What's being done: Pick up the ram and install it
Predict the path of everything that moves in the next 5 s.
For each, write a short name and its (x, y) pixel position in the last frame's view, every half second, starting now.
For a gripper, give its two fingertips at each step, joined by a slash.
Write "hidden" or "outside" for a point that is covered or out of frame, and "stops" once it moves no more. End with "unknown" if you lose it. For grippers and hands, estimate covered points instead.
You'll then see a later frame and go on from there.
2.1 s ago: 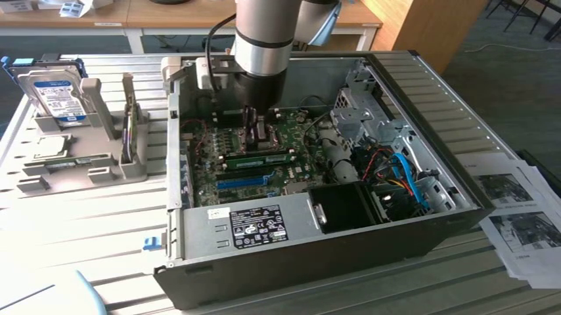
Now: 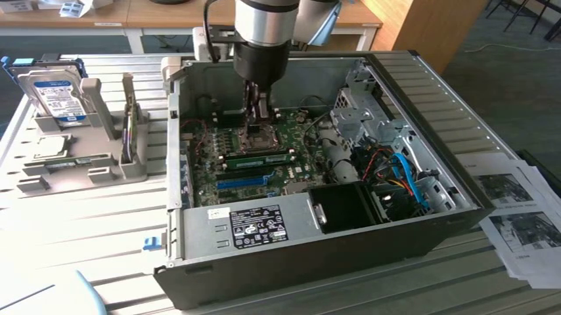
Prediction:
black two-finger gripper: (253, 134)/(253, 131) (254, 132)/(254, 130) (255, 131)/(255, 128) (255, 129)/(255, 127) (260, 129)/(260, 126) (266, 128)/(266, 125) (270, 128)/(270, 125) stops

